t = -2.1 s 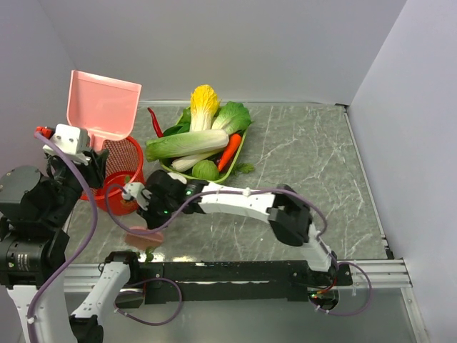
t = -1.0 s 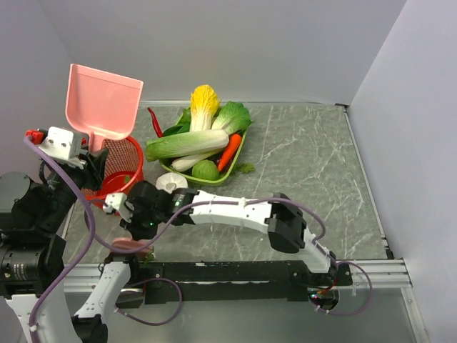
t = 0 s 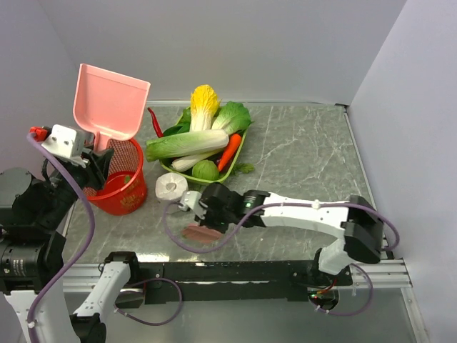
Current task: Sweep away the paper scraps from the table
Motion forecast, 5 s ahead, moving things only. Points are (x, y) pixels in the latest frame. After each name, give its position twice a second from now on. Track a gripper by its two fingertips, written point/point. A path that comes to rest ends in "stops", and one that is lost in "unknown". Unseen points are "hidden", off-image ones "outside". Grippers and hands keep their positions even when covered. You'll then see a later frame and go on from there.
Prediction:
pink dustpan: (109, 108) (123, 104) (139, 102) (137, 98) (131, 89) (134, 89) (136, 89) (140, 90) (152, 92) (168, 98) (204, 134)
pink hand brush: (204, 229) (237, 215) (255, 204) (228, 191) (215, 189) (222, 190) (229, 190) (236, 192) (247, 202) (258, 207) (280, 182)
green paper scrap: hidden hidden (249, 197) (253, 210) (253, 210) (253, 210) (253, 211) (254, 211) (258, 212) (262, 212) (264, 212)
small green paper scrap: (193, 189) (193, 189) (193, 189) (193, 189) (195, 189) (204, 192) (212, 195) (222, 198) (235, 195) (247, 192) (247, 192)
robot's left gripper: (103, 143)/(113, 146) (113, 137)/(122, 141) (128, 135)/(136, 140) (124, 124)/(132, 128) (119, 119)/(126, 122) (121, 118)/(129, 122) (122, 118)/(130, 122) (127, 118)/(134, 122) (127, 116)/(135, 120) (150, 122)/(156, 126) (181, 147)/(184, 154)
robot's right gripper: (210, 226)/(210, 225) (257, 203)/(257, 203) (266, 207)/(266, 207) (240, 190)/(240, 190) (222, 189)/(222, 188) (212, 184)/(212, 183) (245, 193)/(245, 193) (248, 191)/(248, 190) (232, 188)/(232, 188) (276, 208)/(276, 207) (297, 188)/(297, 187)

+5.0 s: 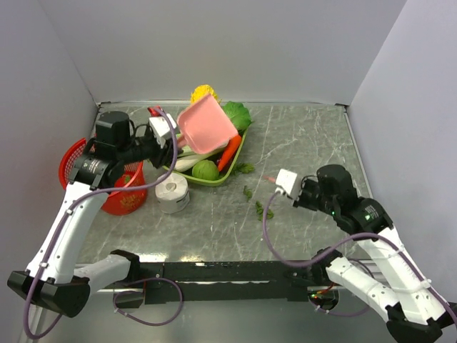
pink dustpan: (203, 126) (220, 202) (215, 217) (234, 212) (226, 213) (216, 216) (209, 233) (223, 233) (233, 223) (237, 207) (241, 182)
pink hand brush: (279, 183) (290, 175) (285, 190) (261, 202) (272, 198) (283, 195) (274, 207) (262, 221) (260, 198) (278, 175) (296, 170)
green paper scrap: (264, 212) (264, 212) (264, 212) (255, 227) (253, 230) (253, 233) (249, 235) (238, 239) (237, 225) (241, 211) (247, 189)
small green paper scrap: (247, 192) (247, 192) (247, 192) (240, 216) (230, 219) (219, 225) (212, 242) (224, 240) (226, 230) (230, 218) (234, 196)
robot's left gripper: (180, 144)/(183, 150) (193, 206)/(193, 213) (191, 212)/(192, 218) (205, 209)/(206, 214) (204, 208)/(205, 214) (187, 212)/(188, 219) (181, 225)/(181, 231) (200, 224)/(200, 230) (206, 220)/(207, 226) (206, 211)/(207, 217) (216, 191)/(217, 197)
robot's right gripper: (296, 189)/(297, 189) (299, 179)/(299, 178) (290, 192)/(290, 192) (265, 201)/(265, 201) (275, 188)/(276, 188) (292, 194)/(292, 194) (286, 200)/(287, 199) (268, 214)/(269, 214) (270, 200)/(271, 200) (293, 167)/(293, 167) (305, 170)/(306, 170)

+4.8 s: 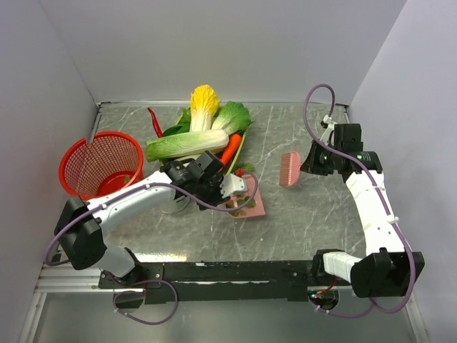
pink dustpan: (242, 197) (241, 163) (161, 128) (86, 102) (57, 127) (42, 138) (43, 129) (49, 95) (120, 113) (148, 125) (150, 127)
pink hand brush: (294, 169) (298, 172) (295, 175) (292, 177) (289, 179) (286, 178) (285, 180) (286, 181) (284, 146) (269, 142) (277, 170)
green paper scrap: (247, 202) (247, 171) (173, 132) (104, 102) (78, 130) hidden (111, 186) stops
small green paper scrap: (235, 209) (233, 179) (165, 142) (101, 113) (76, 140) hidden (106, 190) stops
green paper scrap: (244, 168) hidden hidden (244, 168) (244, 168) (244, 168) (244, 168) (244, 168) (244, 168) (244, 168) (248, 187)
robot's left gripper: (213, 201)/(214, 208) (210, 173)/(213, 179) (150, 131)/(156, 135) (85, 133)/(94, 134) (48, 161)/(58, 161) (22, 160)/(29, 166) (22, 138)/(23, 146) (22, 123)/(28, 130) (108, 129)/(115, 135) (121, 149)/(127, 155) (123, 152)/(129, 157)
robot's right gripper: (302, 168)/(303, 168) (306, 172)/(307, 172) (304, 173)/(304, 173) (300, 175)/(301, 175) (297, 176)/(297, 176) (295, 175)/(295, 175) (294, 178)/(294, 178) (294, 178)/(295, 178) (296, 128)/(297, 128) (275, 146)/(275, 145) (268, 169)/(268, 169)

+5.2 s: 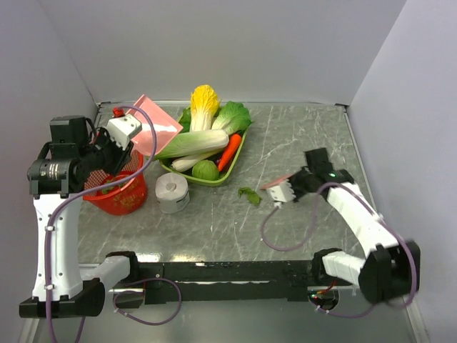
pink dustpan: (151, 128) (169, 143) (186, 166) (203, 186) (219, 199) (232, 205) (239, 206) (244, 205) (243, 202) (233, 206) (241, 202)
pink hand brush: (281, 182) (261, 177) (263, 190) (282, 178) (295, 169) (295, 179) (281, 181) (287, 172) (300, 175) (291, 183) (279, 183)
green paper scrap: (250, 195) (250, 195) (271, 206) (271, 198) (273, 193) (271, 194) (265, 196) (267, 196) (268, 195) (266, 196) hidden
robot's left gripper: (125, 153)/(131, 158) (143, 164)/(148, 170) (156, 179)/(159, 186) (173, 193)/(174, 199) (195, 198)/(196, 205) (207, 203)/(208, 209) (216, 205)/(218, 210) (218, 204)/(219, 210) (216, 200)/(217, 206) (206, 206)/(207, 212) (214, 206)/(215, 212)
robot's right gripper: (288, 181)/(288, 180) (267, 176)/(267, 175) (265, 193)/(265, 192) (297, 184)/(297, 183) (311, 170)/(312, 170) (303, 176)/(303, 176) (278, 187)/(278, 186) (298, 165)/(298, 165) (309, 177)/(310, 176) (293, 180)/(294, 180) (291, 173)/(291, 173)

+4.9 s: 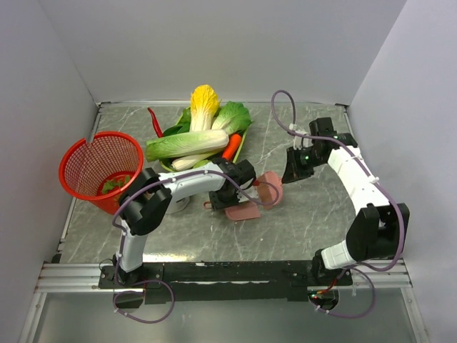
pink dustpan: (239, 204) (247, 196) (255, 184) (259, 162) (236, 126) (138, 99) (50, 112) (56, 141) (55, 138) (80, 104) (129, 80)
pink hand brush: (273, 187) (292, 174) (307, 166) (309, 169) (309, 172) (306, 174) (302, 174) (300, 169) (300, 169) (300, 169) (304, 158)
green paper scrap: hidden hidden (265, 176) (257, 166) (230, 140) (148, 115) (68, 131) hidden (109, 159) (116, 173) (119, 179)
robot's left gripper: (213, 205)/(214, 211) (216, 206)/(217, 211) (231, 192)/(233, 197) (243, 179)/(245, 185) (215, 143)/(219, 149) (128, 122)/(135, 126) (29, 143)/(38, 146) (21, 148)/(26, 155) (19, 140)/(20, 148) (27, 124)/(31, 132) (108, 100)/(114, 107)
robot's right gripper: (283, 181)/(284, 181) (303, 167)/(304, 167) (315, 165)/(315, 165) (319, 167)/(320, 167) (317, 170)/(317, 170) (313, 170)/(314, 170) (309, 172)/(310, 172) (308, 163)/(308, 164) (307, 164)/(308, 164) (308, 165)/(308, 165) (310, 161)/(311, 161)

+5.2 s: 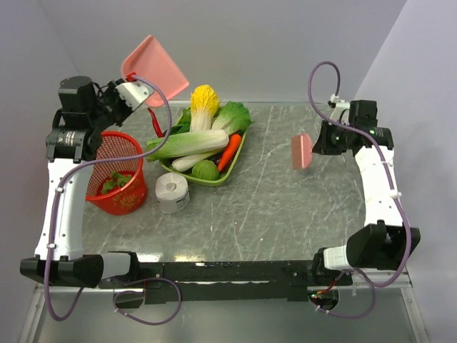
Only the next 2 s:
pink dustpan: (151, 74) (228, 166) (224, 214) (223, 224) (223, 224)
pink hand brush: (306, 151) (320, 149) (313, 193) (307, 206) (306, 209)
robot's left gripper: (129, 95)/(135, 101) (201, 164)/(202, 172) (200, 219)/(200, 225) (200, 212)/(202, 230) (206, 188)/(210, 212)
robot's right gripper: (314, 150)/(315, 150) (329, 151)/(330, 150) (323, 192)/(324, 191) (313, 214)/(319, 202) (309, 189)/(330, 177)

